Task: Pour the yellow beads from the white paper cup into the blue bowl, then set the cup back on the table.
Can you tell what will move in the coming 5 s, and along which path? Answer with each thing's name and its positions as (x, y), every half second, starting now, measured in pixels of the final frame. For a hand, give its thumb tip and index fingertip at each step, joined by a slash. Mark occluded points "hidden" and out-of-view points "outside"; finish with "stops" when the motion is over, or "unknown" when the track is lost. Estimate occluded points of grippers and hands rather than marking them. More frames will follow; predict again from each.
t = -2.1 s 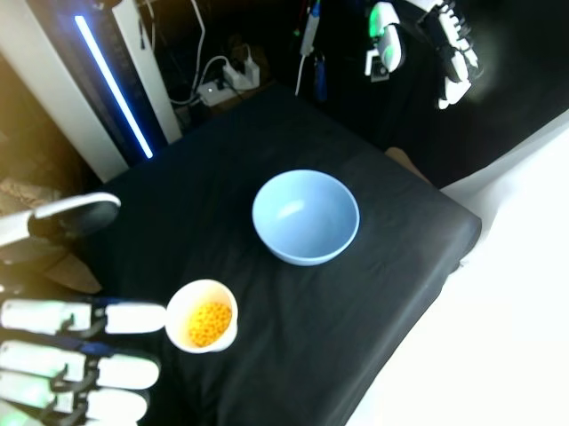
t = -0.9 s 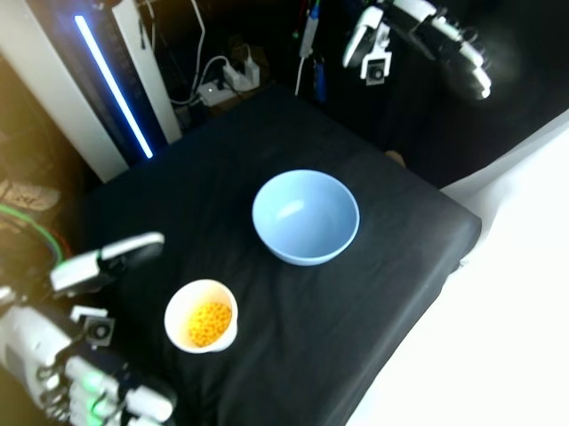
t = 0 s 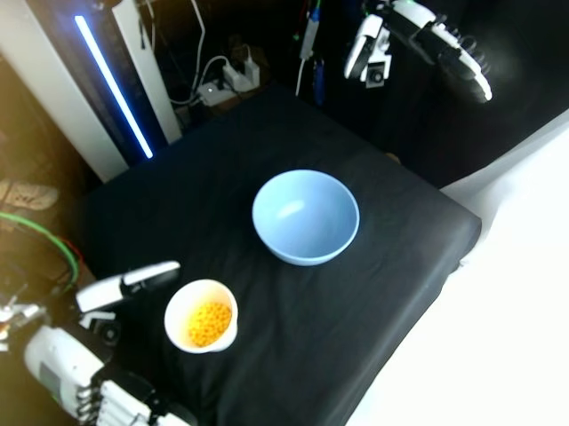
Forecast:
white paper cup: (202, 317) (202, 317) (202, 317) (202, 317) (202, 317) (202, 317) (201, 318) (200, 315) (201, 304) (186, 310) (180, 308)
yellow beads: (209, 324) (209, 324) (209, 324) (209, 324) (209, 324) (209, 324) (209, 325) (208, 321) (208, 310) (188, 317) (187, 315)
left robot hand: (179, 266)/(195, 422) (184, 274)/(201, 424) (190, 282)/(212, 422) (199, 274)/(229, 412) (208, 266)/(247, 401) (213, 267)/(252, 384) (217, 273)/(252, 358) (217, 273)/(248, 340) (218, 263)/(248, 324) (204, 268)/(230, 326) (201, 262)/(231, 324)
right robot hand: (348, 76)/(487, 99) (344, 78)/(487, 100) (343, 82)/(485, 103) (342, 86)/(482, 108) (342, 90)/(478, 113) (341, 91)/(477, 115) (340, 91)/(476, 117) (337, 90)/(472, 120) (335, 90)/(470, 123) (336, 91)/(467, 126) (333, 93)/(466, 128)

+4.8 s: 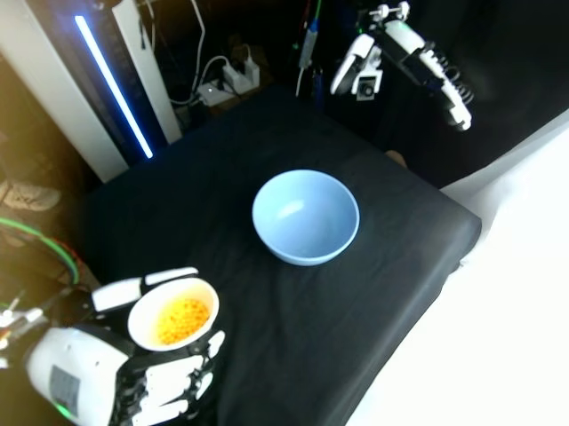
white paper cup: (174, 317) (188, 295) (213, 273) (248, 255) (271, 242) (281, 240) (292, 230) (296, 223) (256, 248) (223, 276) (189, 304)
yellow beads: (182, 322) (193, 304) (217, 284) (250, 267) (269, 254) (281, 243) (310, 211) (304, 233) stops
left robot hand: (197, 271)/(223, 332) (207, 248)/(243, 311) (224, 230)/(267, 287) (249, 222)/(293, 267) (270, 214)/(312, 252) (276, 216)/(317, 245) (284, 212)/(326, 233) (288, 205)/(332, 227) (252, 217)/(304, 265) (227, 235)/(280, 294) (202, 253)/(255, 323)
right robot hand: (333, 93)/(466, 129) (333, 94)/(467, 128) (331, 94)/(466, 129) (327, 96)/(462, 134) (318, 103)/(451, 144) (317, 109)/(436, 146) (310, 112)/(437, 154) (311, 111)/(437, 154) (308, 110)/(432, 159) (308, 109)/(429, 156) (309, 108)/(427, 154)

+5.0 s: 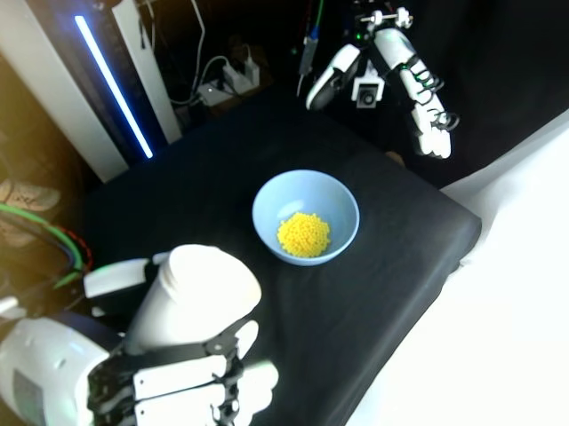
white paper cup: (189, 304) (186, 310) (182, 316) (179, 322) (178, 323) (179, 323) (179, 323) (178, 323) (179, 320) (192, 316) (204, 312)
left robot hand: (202, 253)/(255, 323) (202, 259)/(249, 329) (203, 264)/(243, 335) (203, 269)/(238, 340) (201, 271)/(236, 340) (203, 274)/(238, 341) (203, 274)/(238, 340) (200, 270)/(243, 351) (188, 255)/(256, 400) (187, 265)/(249, 410) (185, 276)/(242, 421)

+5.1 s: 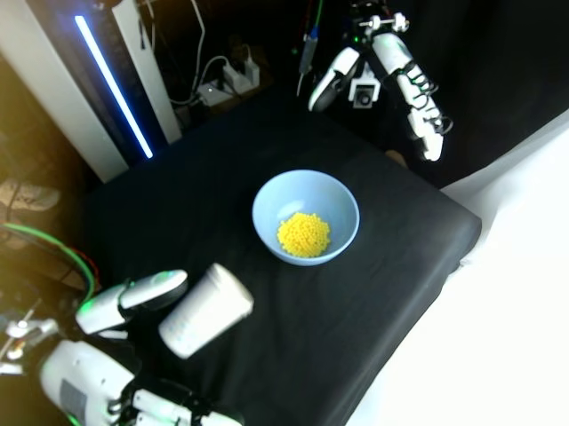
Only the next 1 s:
white paper cup: (206, 311) (200, 298) (195, 285)
left robot hand: (185, 278)/(241, 423) (147, 275)/(176, 424) (109, 272)/(111, 424)
right robot hand: (312, 110)/(430, 160) (321, 92)/(446, 138) (330, 74)/(461, 117)

